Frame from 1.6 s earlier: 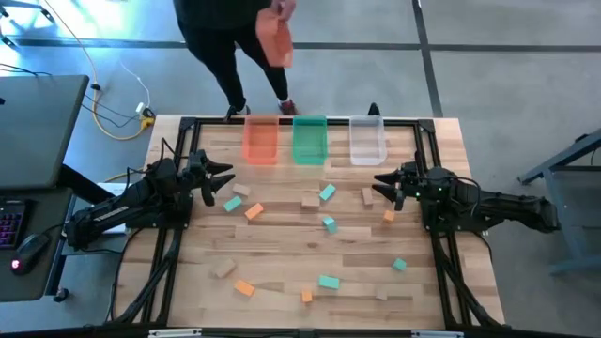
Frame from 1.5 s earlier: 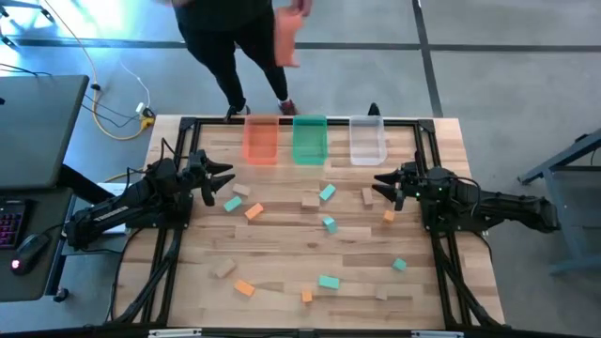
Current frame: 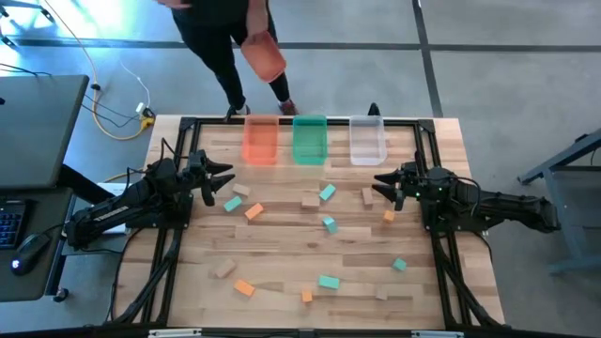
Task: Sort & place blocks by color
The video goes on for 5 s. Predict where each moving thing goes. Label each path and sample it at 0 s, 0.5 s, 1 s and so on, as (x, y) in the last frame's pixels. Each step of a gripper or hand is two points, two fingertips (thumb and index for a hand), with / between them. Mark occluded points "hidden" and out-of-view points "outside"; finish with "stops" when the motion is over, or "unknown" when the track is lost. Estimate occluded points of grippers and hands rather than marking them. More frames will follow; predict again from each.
orange plastic container: (263, 56) (277, 17) (311, 29) (305, 34) (307, 31) (314, 28) (311, 17) (300, 13) (293, 24) (293, 28) (297, 34)
hand on the left: (191, 6)/(181, 8) (144, 9)/(137, 14) outside outside outside (249, 9)/(241, 16) (224, 15)/(215, 22) (230, 11)/(221, 18) (236, 8)/(227, 16) (216, 20)/(209, 31) (226, 12)/(219, 21)
hand on the right: (250, 39)/(258, 41) (265, 20)/(272, 23) (301, 18)/(310, 23) (301, 24)/(309, 29) (303, 23)/(311, 27) (309, 19)/(318, 24) (308, 19)/(314, 24) (287, 21)/(292, 25) (277, 21)/(284, 23) (280, 22)/(287, 25) (288, 24)/(295, 28)
robot's right gripper: (371, 185)/(374, 178) (371, 185)/(374, 178) (371, 185)/(374, 177) (371, 185)/(374, 177) (372, 179)/(374, 175) (387, 161)/(386, 155) (381, 155)/(384, 150) (360, 166)/(367, 163) (352, 187)/(362, 185) (357, 194)/(369, 192) (359, 198)/(371, 196)

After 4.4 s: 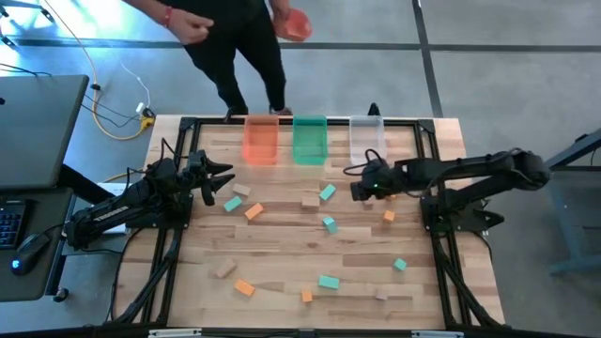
plain wooden block: (367, 196) (367, 196) hidden hidden hidden hidden hidden (364, 108) (368, 107) (356, 121) hidden
orange plastic container: (293, 25) (295, 40) (307, 8) (308, 8) (311, 20) (307, 17) (307, 15) (308, 20) (306, 26) (312, 19) (316, 17)
hand on the left: (213, 23)/(207, 34) (226, 12)/(219, 21) outside outside outside outside (255, 2)/(251, 11) (262, 1)/(254, 7) (261, 1)/(252, 7) outside (234, 1)/(226, 6)
hand on the right: (279, 21)/(285, 23) (285, 28)/(292, 31) (302, 9)/(309, 15) (302, 7)/(309, 10) (301, 8)/(308, 11) (295, 8)/(302, 11) (293, 6)/(300, 9) (296, 7)/(304, 10) (301, 12)/(309, 15) (307, 6)/(317, 10) (309, 7)/(318, 9)
robot's right gripper: (357, 193)/(368, 191) (358, 196)/(371, 195) (362, 201)/(374, 199) (364, 204)/(371, 203) (356, 199)/(361, 199) (343, 171)/(348, 172) (349, 138)/(354, 137) (359, 111)/(365, 110) (368, 116)/(374, 116) (361, 140)/(366, 140) (360, 151)/(365, 150)

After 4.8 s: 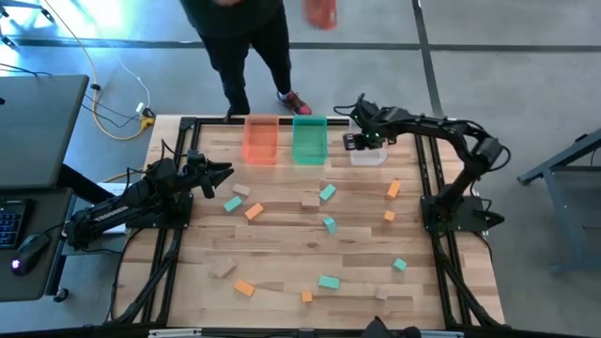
orange plastic container: (321, 10) (309, 27) (307, 19) (328, 8) (331, 8) (315, 11) (300, 13) (293, 11) (296, 8) (301, 6) (320, 5)
hand on the left: (239, 1)/(231, 4) (227, 0)/(220, 9) (230, 5)/(221, 14) outside outside outside (208, 55)/(201, 59) (205, 59)/(195, 62) (195, 58)/(186, 60) (218, 46)/(210, 48) (231, 42)/(223, 45)
hand on the right: (314, 1)/(323, 3) (302, 16)/(310, 18) (296, 16)/(302, 19) outside outside outside (297, 7)/(305, 11) (280, 12)/(285, 15) (283, 10)/(288, 13) (293, 9)/(300, 13) (313, 5)/(322, 9)
robot's left gripper: (233, 165)/(235, 170) (233, 165)/(235, 170) (233, 166)/(235, 171) (232, 165)/(234, 173) (231, 165)/(234, 174) (229, 170)/(235, 178) (227, 180)/(234, 188) (228, 190)/(235, 199) (227, 200)/(235, 209) (228, 201)/(236, 210) (231, 204)/(234, 209)
robot's right gripper: (359, 148)/(365, 147) (362, 151)/(368, 151) (359, 153)/(369, 152) (358, 139)/(370, 137) (356, 133)/(368, 130) (352, 139)/(364, 136) (348, 143)/(360, 139) stops

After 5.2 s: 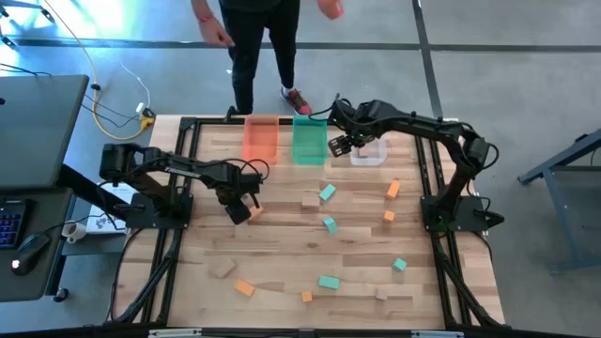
orange plastic container: (331, 4) (322, 12) (313, 21) (307, 24) (318, 24) (346, 16) (337, 22) (330, 21) (331, 14) (316, 6) (330, 38)
hand on the left: (234, 44)/(225, 46) (223, 47)/(216, 50) (212, 49)/(207, 55) (203, 50)/(198, 56) (195, 47)/(194, 53) (137, 45)/(150, 53) (167, 45)/(172, 52) (204, 42)/(197, 50) outside outside outside
hand on the right: (323, 3)/(332, 7) (316, 6)/(325, 9) (310, 9)/(318, 12) (305, 10)/(313, 13) (314, 8)/(322, 12) (340, 1)/(350, 3) (333, 5)/(342, 8) (323, 7)/(331, 9) (321, 0)/(330, 2) outside (316, 19)/(326, 22)
robot's left gripper: (231, 203)/(233, 208) (236, 198)/(239, 202) (252, 175)/(254, 178) (258, 140)/(261, 144) (255, 136)/(258, 139) (260, 138)/(264, 141) (258, 144)/(263, 148) (259, 144)/(266, 150) (258, 129)/(265, 136) (251, 125)/(258, 133) (249, 134)/(256, 143)
robot's right gripper: (345, 148)/(356, 142) (337, 164)/(348, 159) (332, 172)/(345, 168) (331, 169)/(344, 166) (330, 159)/(342, 155) (331, 155)/(344, 152) (331, 160)/(343, 156) (340, 174)/(352, 169) (351, 189)/(363, 182) (365, 207)/(376, 199) (386, 212)/(395, 202)

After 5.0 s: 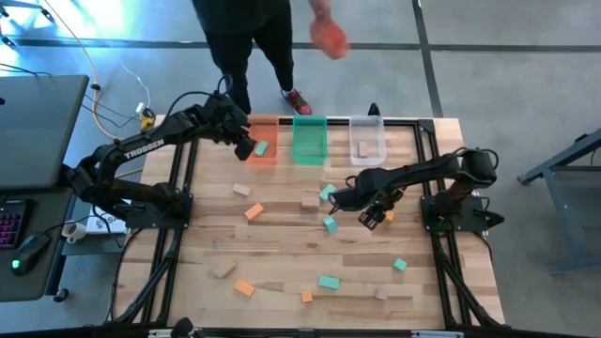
small orange cube: (389, 216) (389, 216) (389, 216) (389, 216) (389, 216) (389, 216) hidden hidden hidden (335, 109) hidden
orange plastic container: (330, 38) (337, 46) (345, 54) (374, 34) (384, 17) (348, 14) (321, 13) hidden hidden (395, 6) (349, 14)
hand on the left: outside outside outside (365, 6)/(359, 13) (303, 7)/(288, 17) (204, 8)/(188, 16) (203, 13)/(181, 22) (250, 17)/(233, 20) (286, 10)/(267, 11) (294, 4)/(276, 7) (270, 3)/(252, 9)
hand on the right: (316, 19)/(326, 22) (326, 27)/(337, 30) (336, 35)/(347, 39) (372, 18)/(383, 22) outside outside outside outside outside (420, 10)/(430, 22) (357, 12)/(366, 19)
robot's right gripper: (386, 212)/(395, 202) (385, 208)/(398, 202) (383, 210)/(398, 207) (381, 212)/(398, 212) (384, 216)/(396, 217) (378, 216)/(384, 217) (352, 192)/(357, 193) (338, 162)/(343, 163) (338, 125)/(343, 125) (325, 110)/(329, 109) (306, 125)/(310, 123)

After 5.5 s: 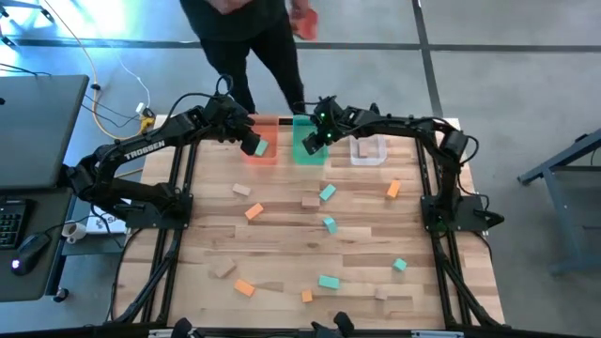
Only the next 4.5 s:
orange plastic container: (303, 23) (305, 17) (306, 12) (304, 21) (298, 41) (302, 42) (307, 38) (310, 40) (321, 58) (383, 50)
hand on the left: (246, 2)/(228, 11) outside outside outside outside (233, 1)/(225, 5) (242, 2)/(233, 8) (251, 4)/(241, 13) (243, 16)/(235, 26) (264, 54)/(256, 60)
hand on the right: (294, 15)/(301, 17) (295, 10)/(302, 12) (296, 4)/(303, 7) (293, 12)/(300, 14) (286, 28)/(294, 30) (288, 27)/(296, 28) (294, 22)/(301, 23) (298, 23)/(306, 25) (314, 36)/(322, 38) (385, 25)/(395, 27)
robot's left gripper: (251, 129)/(259, 136) (251, 129)/(259, 136) (253, 131)/(261, 138) (251, 145)/(258, 152) (251, 167)/(257, 177) (250, 177)/(255, 188) (248, 171)/(255, 181) stops
robot's right gripper: (308, 143)/(312, 141) (312, 149)/(316, 146) (311, 152)/(318, 146) (308, 144)/(316, 137) (317, 147)/(326, 138) (327, 181)/(334, 170) (328, 220)/(334, 208) (334, 259)/(337, 244) (328, 276)/(329, 260) (326, 287)/(327, 271)

